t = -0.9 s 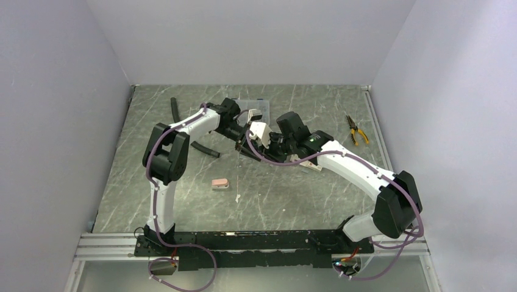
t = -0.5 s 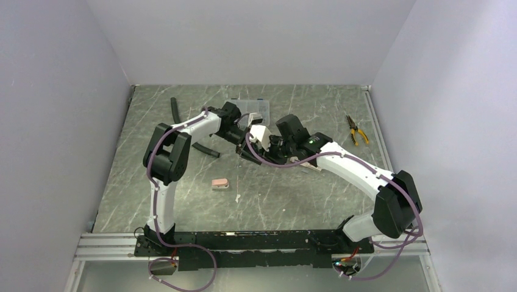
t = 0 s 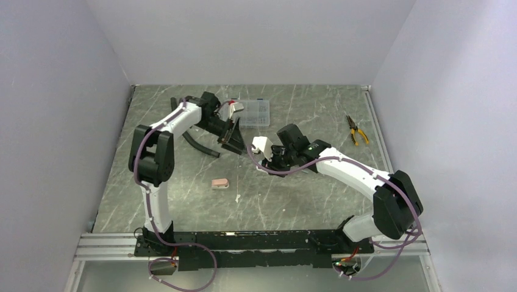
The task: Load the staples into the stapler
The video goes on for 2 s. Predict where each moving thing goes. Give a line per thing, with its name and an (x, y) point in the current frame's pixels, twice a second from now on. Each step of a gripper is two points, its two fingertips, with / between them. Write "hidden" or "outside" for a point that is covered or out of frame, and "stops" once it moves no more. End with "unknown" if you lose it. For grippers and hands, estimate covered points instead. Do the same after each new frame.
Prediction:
robot's left gripper: (242, 153)/(247, 151) (214, 139)/(226, 142) (204, 131)/(220, 136) (180, 123)/(201, 132) (172, 111)/(196, 118)
robot's right gripper: (269, 172)/(271, 166) (267, 189)/(267, 184) (265, 191)/(265, 179) (272, 172)/(280, 151) (293, 121)/(316, 108)

